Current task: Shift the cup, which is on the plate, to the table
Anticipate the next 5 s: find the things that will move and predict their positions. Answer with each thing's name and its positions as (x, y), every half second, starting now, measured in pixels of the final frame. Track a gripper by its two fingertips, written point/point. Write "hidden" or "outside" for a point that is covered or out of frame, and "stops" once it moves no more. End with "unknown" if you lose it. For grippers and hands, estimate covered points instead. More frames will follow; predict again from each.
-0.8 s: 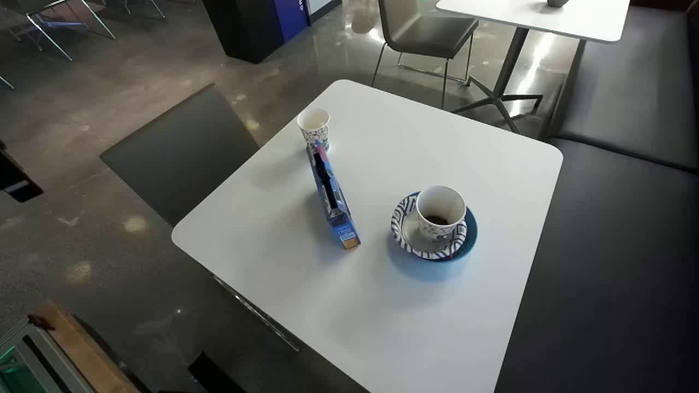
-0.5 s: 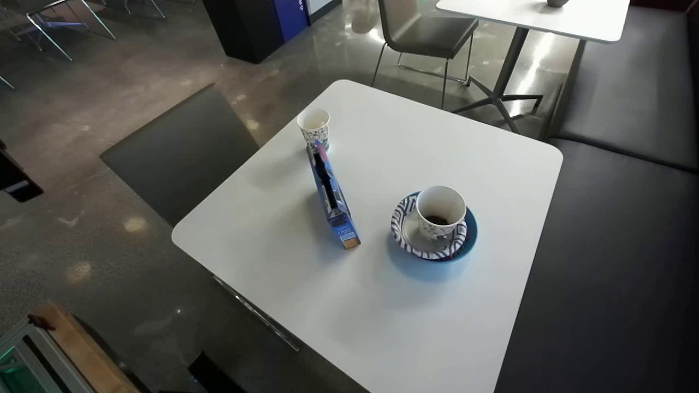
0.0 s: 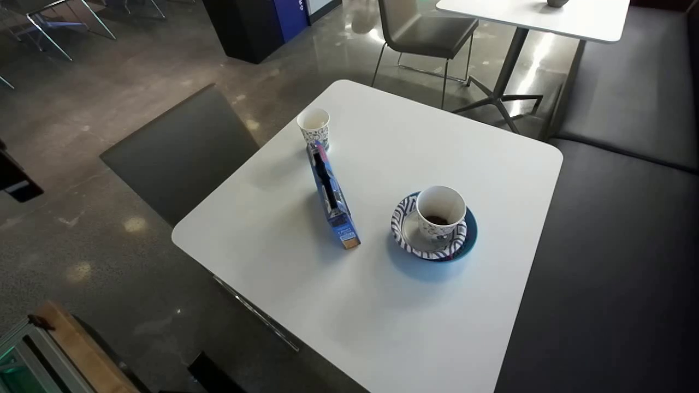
patterned paper cup with dark contents: (439, 213) (439, 213) (439, 213) (439, 213) (439, 213) (439, 213) (439, 213) (442, 213) (446, 212) (449, 212) (445, 184)
gripper: (31, 195)/outside (54, 189)/(21, 147) (211, 178)/(191, 129) (331, 203)/(325, 149) (405, 214)/(410, 160) (409, 214)/(414, 160) (416, 224)/(422, 173) (428, 243)/(437, 196) (432, 239)/(438, 213) (442, 226)/(442, 225) (450, 209)/(451, 207)

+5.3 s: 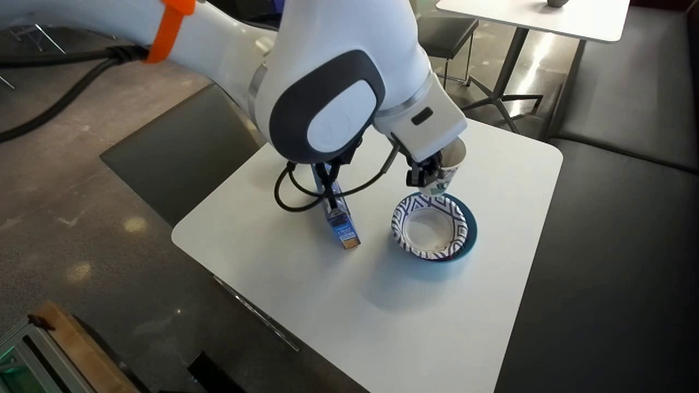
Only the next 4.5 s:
patterned paper cup with dark contents: (441, 165) (424, 123) (434, 119) (441, 118) (452, 134) (459, 148) (461, 158) stops
gripper: (437, 178)/(437, 176) (422, 131)/(422, 129) (435, 125)/(435, 124) (439, 125)/(439, 124) (455, 141)/(455, 140) (458, 158)/(458, 157) (458, 166)/(459, 163) (459, 172)/(463, 150) (474, 160)/(465, 128) unknown

